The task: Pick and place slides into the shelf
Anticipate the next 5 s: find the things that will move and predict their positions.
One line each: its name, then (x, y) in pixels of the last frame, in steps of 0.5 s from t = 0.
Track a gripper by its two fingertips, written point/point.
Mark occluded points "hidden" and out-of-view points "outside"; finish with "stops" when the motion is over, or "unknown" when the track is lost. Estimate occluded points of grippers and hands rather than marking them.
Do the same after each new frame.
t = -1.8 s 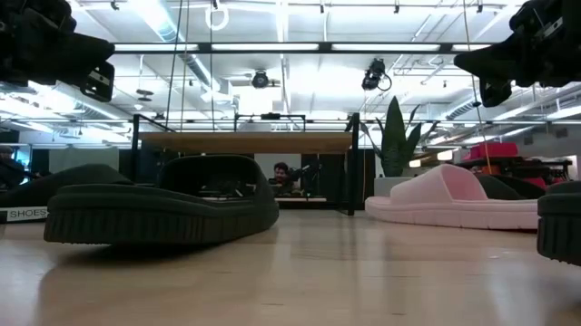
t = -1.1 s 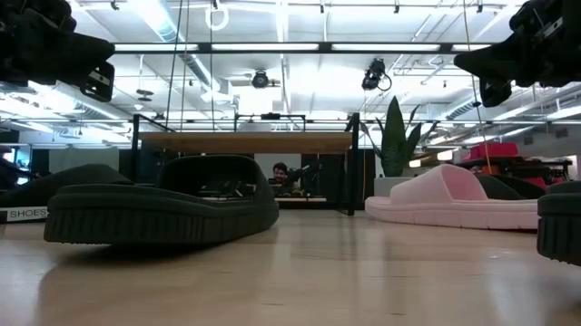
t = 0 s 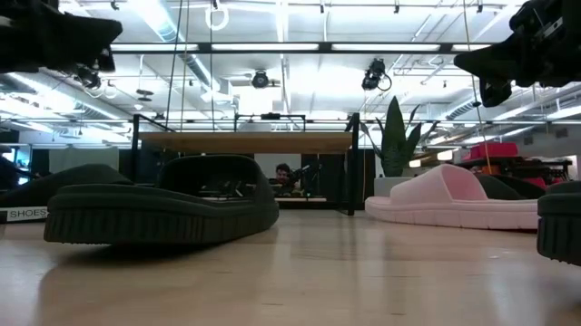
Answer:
black slide sandal: (162, 201) (162, 201) (162, 201) (162, 201) (162, 201) (162, 201) (163, 200) (170, 193) (186, 151) (208, 66) (217, 29)
robot's left gripper: (119, 25)/(117, 24) (123, 16)/(118, 15) (128, 2)/outside (173, 33)/(154, 24) (190, 101)/(167, 99) (235, 143)/(218, 154) (235, 156)/(223, 163) (231, 168)/(221, 174) (234, 175)/(231, 178) (263, 37)/(263, 37) (225, 20)/(225, 21)

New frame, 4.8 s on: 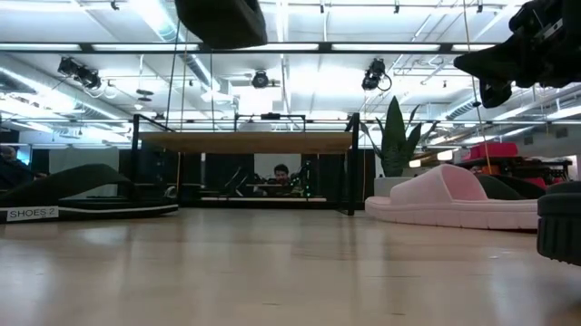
black slide sandal: (221, 14) (211, 50) (201, 86) (191, 121) (188, 122) (184, 123) (183, 123) (188, 96) (191, 109) (194, 119) (196, 120)
robot's left gripper: (236, 2)/(237, 3) (211, 76)/(211, 76) (199, 100)/(199, 100) (203, 121)/(204, 123) (197, 116)/(200, 121) (189, 120)/(191, 125) (186, 111)/(189, 120) (190, 79)/(195, 87) (197, 99)/(204, 105) (201, 107)/(211, 108) (194, 119)/(204, 119)

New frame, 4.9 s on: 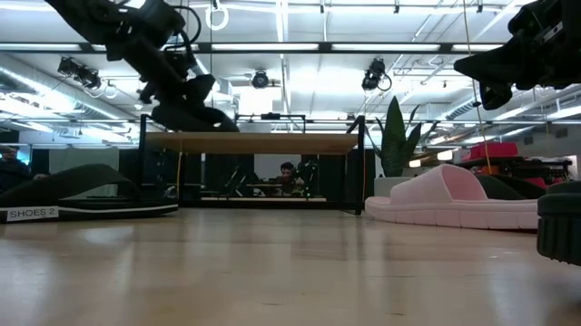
black slide sandal: (195, 120) (197, 121) (199, 122) (203, 122) (210, 123) (216, 123) (216, 123) (213, 123) (209, 123) (203, 124) (197, 124)
robot's left gripper: (197, 116)/(207, 115) (198, 118)/(206, 117) (202, 112)/(210, 111) (203, 112)/(203, 112) (203, 106)/(204, 106) (244, 88)/(244, 88) (272, 118)/(272, 118) (258, 135)/(258, 135) (240, 132)/(240, 132) (227, 122)/(227, 122) (250, 61)/(250, 61)

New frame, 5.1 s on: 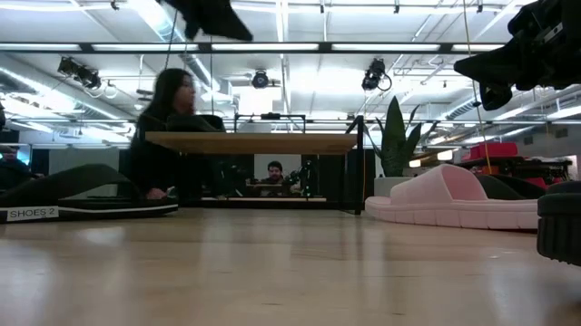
robot's left gripper: (251, 38)/(251, 37) outside outside outside outside outside outside outside stops
robot's right gripper: (455, 65)/(454, 66) (454, 66)/(454, 67) outside outside outside (528, 19)/(519, 38) outside outside outside outside outside

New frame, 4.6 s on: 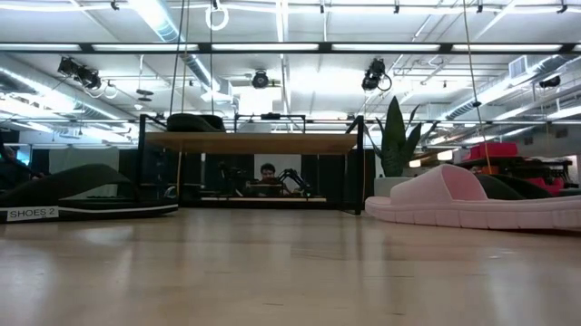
black slide sandal: hidden hidden hidden hidden hidden hidden (536, 79) (513, 101) (490, 122) (471, 130) (455, 133)
robot's left gripper: outside outside outside outside outside outside outside (224, 28)/(225, 16) (301, 59)/(303, 20) (325, 56)/(329, 17) (315, 88)/(321, 60)
robot's right gripper: outside outside outside outside outside outside outside outside (518, 49)/(518, 49) (457, 60)/(457, 60) (456, 59)/(456, 59)

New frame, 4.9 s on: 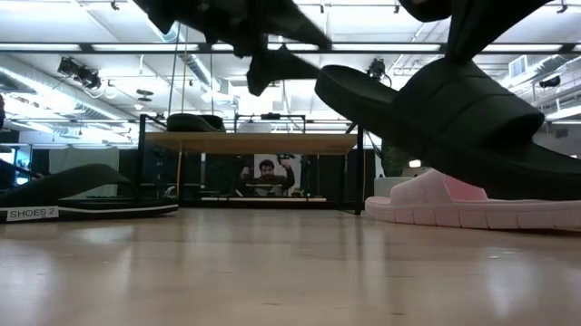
black slide sandal: (456, 133) (451, 134) (448, 131) (432, 127) (433, 119) (398, 90) (355, 69) (293, 74) (292, 71) (283, 77) (280, 89)
robot's left gripper: (320, 75)/(326, 46) (317, 90)/(324, 63) (327, 87)/(334, 58) (328, 84)/(334, 58) (332, 73)/(334, 65) (336, 60)/(339, 53) (298, 26)/(304, 24) (250, 34)/(258, 34) (251, 22)/(259, 20) (247, 43)/(254, 41) (251, 76)/(260, 75)
robot's right gripper: (456, 59)/(456, 59) (451, 60)/(451, 60) (447, 57)/(447, 57) (428, 60)/(428, 60) (412, 56)/(409, 56) outside outside outside outside/(367, 0) (369, 70)/(370, 70) (369, 70)/(370, 70)

